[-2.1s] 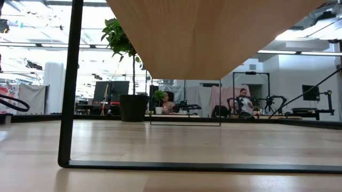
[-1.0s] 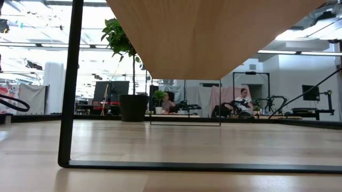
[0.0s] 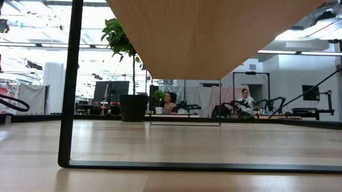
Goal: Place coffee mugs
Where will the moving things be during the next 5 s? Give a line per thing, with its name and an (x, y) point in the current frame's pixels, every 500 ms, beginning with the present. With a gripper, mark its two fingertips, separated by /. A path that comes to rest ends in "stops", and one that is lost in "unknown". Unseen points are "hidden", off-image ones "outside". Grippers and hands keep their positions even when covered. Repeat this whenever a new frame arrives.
robot's left gripper: outside outside outside (138, 11)/(138, 11) (149, 20)/(149, 20) (137, 11)/(137, 11) outside stops

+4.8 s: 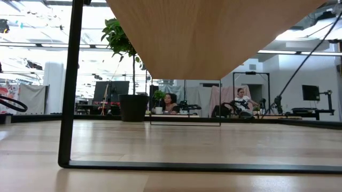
robot's right gripper: outside outside outside outside outside outside outside outside outside outside outside/(266, 1)

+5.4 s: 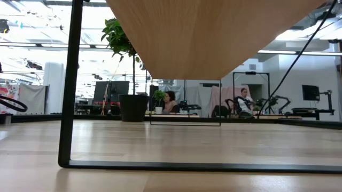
robot's right gripper: outside outside (260, 8)/(265, 17) (285, 39)/(286, 39) (286, 53)/(286, 53) stops

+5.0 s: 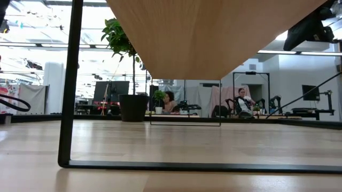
robot's left gripper: outside outside outside outside outside outside outside outside (121, 9)/(121, 9) (96, 22)/(96, 22) (85, 33)/(85, 33)
robot's right gripper: (285, 54)/(286, 55) (285, 54)/(286, 55) (285, 54)/(286, 55) (284, 55)/(285, 55) (284, 55)/(284, 55) (280, 52)/(280, 52) (280, 52)/(280, 52) (273, 47)/(274, 48) (273, 41)/(273, 42) (274, 41)/(274, 41) (279, 38)/(279, 39)

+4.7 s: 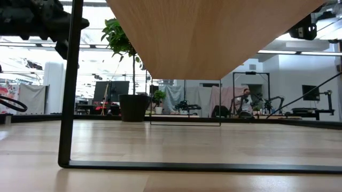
robot's left gripper: (89, 23)/(89, 23) (85, 32)/(85, 32) (87, 43)/(87, 43) (86, 49)/(86, 49) (86, 48)/(86, 48) (82, 45)/(82, 45) stops
robot's right gripper: (274, 41)/(275, 41) (279, 38)/(279, 38) (280, 34)/(280, 35) (272, 22)/(272, 23) (278, 41)/(277, 42) (278, 47)/(277, 48) stops

